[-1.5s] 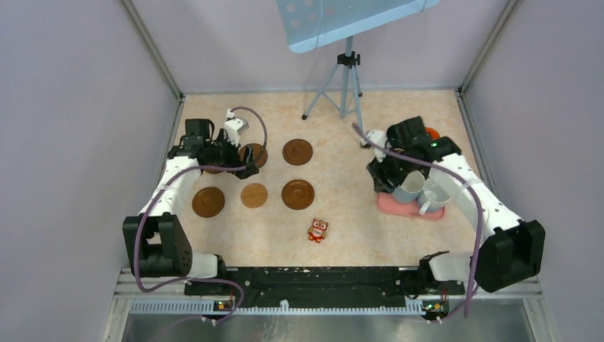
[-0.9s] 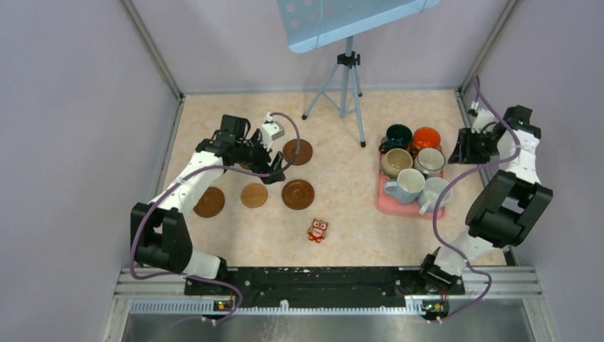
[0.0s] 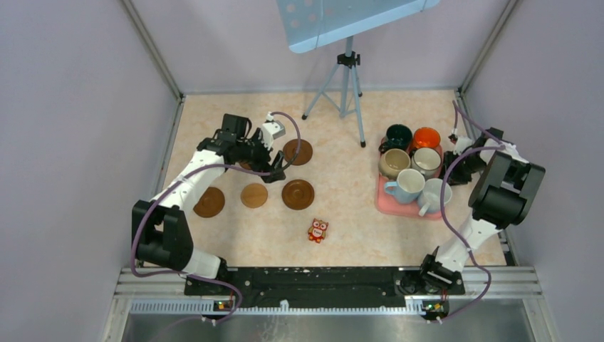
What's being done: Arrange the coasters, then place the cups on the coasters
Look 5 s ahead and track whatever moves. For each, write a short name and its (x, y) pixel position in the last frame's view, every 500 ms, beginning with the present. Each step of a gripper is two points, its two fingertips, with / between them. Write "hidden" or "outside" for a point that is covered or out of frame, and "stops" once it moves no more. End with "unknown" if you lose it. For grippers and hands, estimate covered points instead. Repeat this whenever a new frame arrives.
pink tray: (411, 179) (405, 179) (400, 180) (395, 180) (395, 180) (395, 180) (393, 183) (387, 188) (380, 195) stops
light blue mug: (407, 186) (399, 186) (391, 185) (384, 185) (384, 185) (384, 185) (381, 188) (373, 193) (364, 199) stops
pale white-blue mug: (434, 196) (425, 198) (417, 200) (410, 201) (410, 201) (410, 201) (406, 205) (397, 212) (387, 220) (383, 223) (383, 223)
white mug with black rim: (427, 163) (421, 165) (416, 166) (412, 167) (412, 167) (412, 167) (409, 171) (404, 178) (396, 187) stops
beige mug: (394, 163) (389, 163) (384, 162) (380, 162) (380, 162) (380, 162) (378, 164) (374, 169) (367, 176) stops
dark green mug: (397, 139) (395, 139) (393, 139) (391, 139) (391, 139) (391, 139) (390, 142) (388, 147) (383, 154) stops
orange mug: (425, 142) (422, 144) (420, 146) (418, 147) (418, 147) (418, 147) (417, 151) (415, 159) (410, 167) (405, 170) (404, 170)
robot's left gripper: (272, 161)/(285, 177) (273, 161)/(286, 177) (287, 163)/(299, 179) (297, 159)/(308, 176) (297, 157)/(309, 174) (297, 157)/(309, 174) (297, 157)/(309, 174) (297, 158)/(308, 174) (309, 161)/(315, 181) (338, 177)/(336, 199) (349, 190)/(345, 206)
robot's right gripper: (435, 185)/(441, 186) (427, 191)/(430, 192) (426, 191)/(430, 192) (439, 159)/(444, 159) (431, 161)/(436, 161) (429, 155)/(434, 154) (432, 156)/(432, 156) (431, 168)/(431, 168) (424, 178)/(424, 178) (415, 186)/(426, 186) (423, 178)/(436, 179)

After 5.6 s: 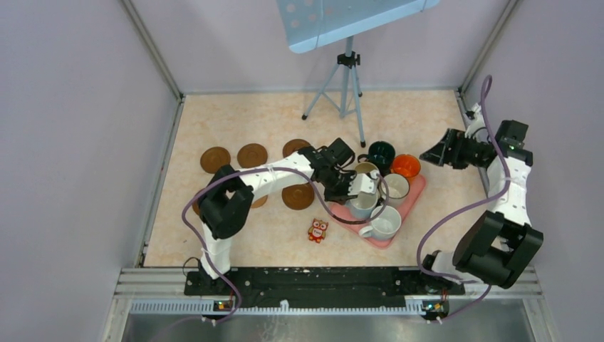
light blue mug: (362, 201) (329, 170) (269, 146) (219, 143) (209, 149) stops
robot's left gripper: (344, 201)/(344, 204) (329, 191)/(329, 194) (260, 156)/(262, 158) (208, 156)/(210, 157) (201, 165)/(203, 166) (199, 167)/(202, 168) (200, 165)/(203, 166) (199, 161)/(204, 163) (191, 155)/(210, 162) (225, 123)/(244, 137) (318, 160)/(327, 181)
robot's right gripper: (421, 156)/(435, 158) (422, 146)/(437, 149) (396, 142)/(411, 142) (325, 153)/(336, 148) (305, 150)/(315, 150) (305, 150)/(315, 150) (306, 152)/(316, 152) (306, 152)/(316, 152) (307, 155)/(318, 154) (340, 143)/(354, 143) (402, 141)/(419, 143)

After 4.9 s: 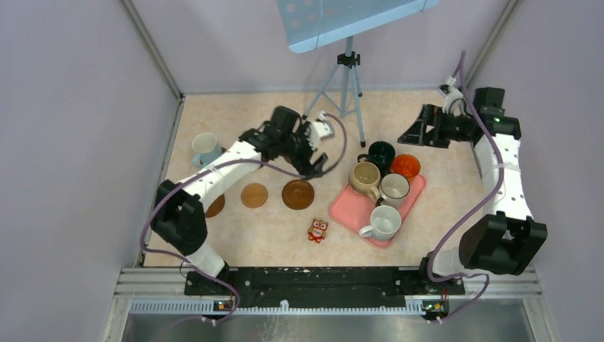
pale white-blue mug: (383, 223) (383, 223) (384, 223) (384, 221) (374, 212) (336, 193) (278, 173) (240, 173) (222, 182) (205, 192) (204, 193)
robot's left gripper: (310, 152)/(320, 173) (346, 215)/(351, 240) (357, 223)/(364, 246) (363, 225)/(365, 229) (357, 225)/(358, 228) (330, 182)/(331, 185) (265, 173)/(267, 176) (213, 189)/(216, 190) (193, 203)/(196, 204) (196, 209)/(198, 210) (194, 211)/(196, 213)
robot's right gripper: (398, 140)/(415, 142) (413, 145)/(427, 152) (414, 140)/(428, 146) (413, 140)/(427, 146) (413, 140)/(427, 146) (413, 140)/(426, 146) (388, 144)/(403, 146) (355, 152)/(371, 146) stops

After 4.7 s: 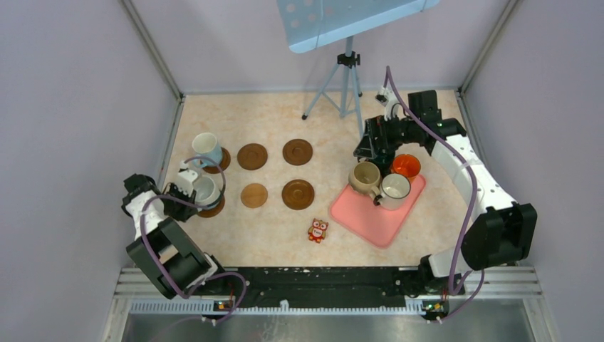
white mug with black rim: (394, 190) (394, 190) (394, 190) (394, 190) (394, 190) (394, 190) (394, 190) (395, 190) (396, 193) (395, 200) (380, 211)
robot's left gripper: (194, 209)/(197, 211) (194, 211)/(196, 212) (195, 212)/(197, 214) (186, 207)/(200, 216) (194, 170)/(208, 184) (282, 155)/(292, 172) (356, 190)/(362, 207) (373, 196)/(377, 207) (381, 206)/(382, 210) (376, 211)/(377, 213) (355, 222)/(355, 224)
robot's right gripper: (354, 153)/(371, 145) (354, 153)/(372, 145) (354, 153)/(372, 145) (354, 153)/(372, 145) (370, 145)/(389, 138) (403, 137)/(424, 135) (411, 137)/(432, 138) (416, 137)/(438, 138) (420, 136)/(443, 138) stops

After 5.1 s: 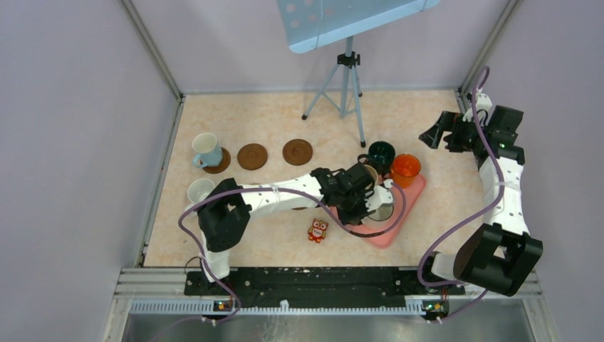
white mug with black rim: (378, 213) (378, 212) (378, 212) (372, 209) (336, 186) (273, 134) (257, 143) (249, 147) stops
robot's left gripper: (355, 221)/(355, 224) (354, 214)/(358, 224) (359, 214)/(362, 222) (353, 220)/(353, 223) (323, 193)/(324, 195) (262, 150)/(264, 151) (244, 160)/(246, 162) (239, 163)/(241, 164) (238, 161)/(240, 162) (236, 157)/(241, 160) (233, 145)/(245, 153)

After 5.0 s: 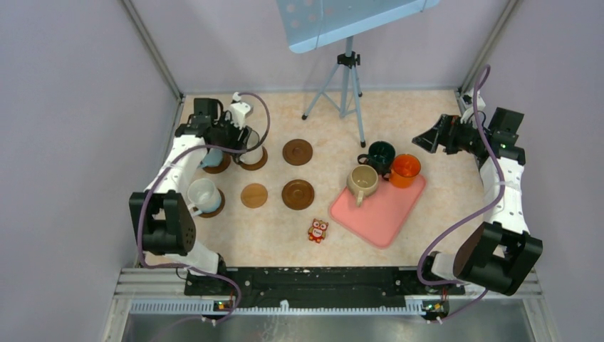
beige mug: (362, 181) (362, 181) (362, 181) hidden (366, 180) (367, 180) (369, 180) (366, 181) (343, 174) (317, 166) (282, 170)
robot's left gripper: (234, 142)/(247, 151) (304, 149)/(315, 164) (341, 186)/(353, 203) (354, 187)/(369, 201) (350, 189)/(359, 196) (350, 189)/(358, 196) (354, 189)/(356, 192) (352, 188)/(354, 190) (351, 186)/(353, 188) (327, 182)/(329, 184) (269, 182)/(272, 184)

